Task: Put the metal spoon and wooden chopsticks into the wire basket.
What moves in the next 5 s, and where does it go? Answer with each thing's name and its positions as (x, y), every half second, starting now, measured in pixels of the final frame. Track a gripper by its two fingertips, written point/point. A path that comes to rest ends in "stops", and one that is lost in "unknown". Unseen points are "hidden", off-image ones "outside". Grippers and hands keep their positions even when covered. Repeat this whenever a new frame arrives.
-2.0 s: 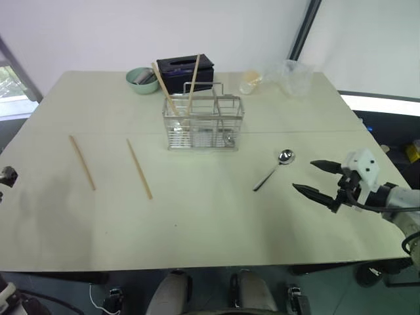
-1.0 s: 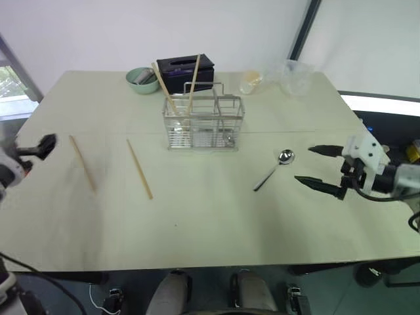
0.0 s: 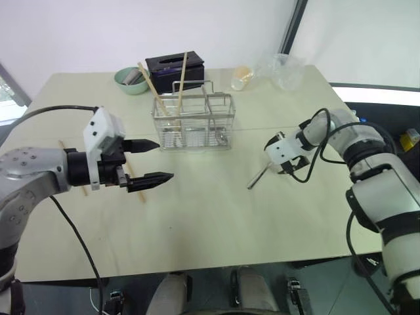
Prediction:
metal spoon: (268, 167) (262, 166) (253, 142) (234, 82) (227, 53) (215, 107) (215, 118) (217, 118) (221, 119) stops
wooden chopstick: (73, 168) (71, 169) (71, 169) (74, 167) (75, 166) (73, 167) (74, 166) (77, 165) (81, 163) (85, 152) (96, 99)
wooden chopstick: (132, 172) (131, 172) (131, 172) (133, 171) (134, 171) (131, 171) (132, 171) (135, 170) (138, 169) stops
left gripper: (174, 175)/(160, 146) (175, 166)/(160, 138) (175, 154)/(157, 126) (171, 136)/(152, 109) (172, 126)/(152, 100) (155, 107)/(130, 88) (114, 88)/(81, 82) (78, 137)/(49, 141) (84, 155)/(63, 158) (81, 145)/(77, 147) (90, 85)/(86, 86)
right gripper: (276, 173)/(264, 150) (268, 167)/(262, 159) (255, 144)/(254, 141) (232, 89)/(235, 85) (223, 56)/(228, 53) (218, 73)/(233, 64) (238, 78)/(258, 56) (243, 174)/(250, 143) (247, 181)/(258, 150) (248, 179)/(259, 148) (247, 175)/(259, 144)

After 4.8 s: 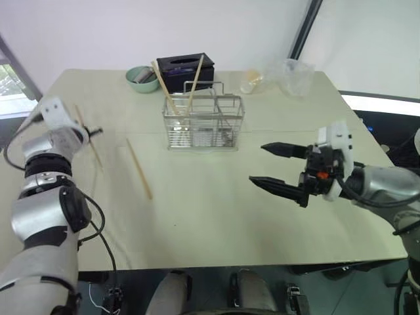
wooden chopstick: (89, 136) (108, 42) (143, 49) (171, 56) (176, 79) (179, 93) (180, 93) (181, 93) (184, 93) stops
wooden chopstick: (140, 169) (140, 169) (140, 169) (140, 169) (140, 169) (140, 169) (140, 169) (141, 168) (144, 163) (127, 66) (162, 50)
left gripper: (85, 129)/(81, 131) (96, 20)/(93, 19) (139, 36)/(134, 35) (173, 51)/(169, 51) (166, 47)/(142, 47) (154, 82)/(121, 83) (144, 143)/(118, 147) (146, 152)/(125, 155) (142, 149)/(135, 151) (109, 32)/(105, 32) (151, 7)/(147, 7)
right gripper: (249, 178)/(261, 146) (244, 171)/(257, 140) (246, 167)/(261, 137) (247, 161)/(265, 133) (247, 159)/(265, 131) (245, 159)/(262, 131) (241, 164)/(258, 137) (240, 167)/(259, 142) (244, 165)/(264, 141) (246, 163)/(266, 139) (252, 165)/(273, 143)

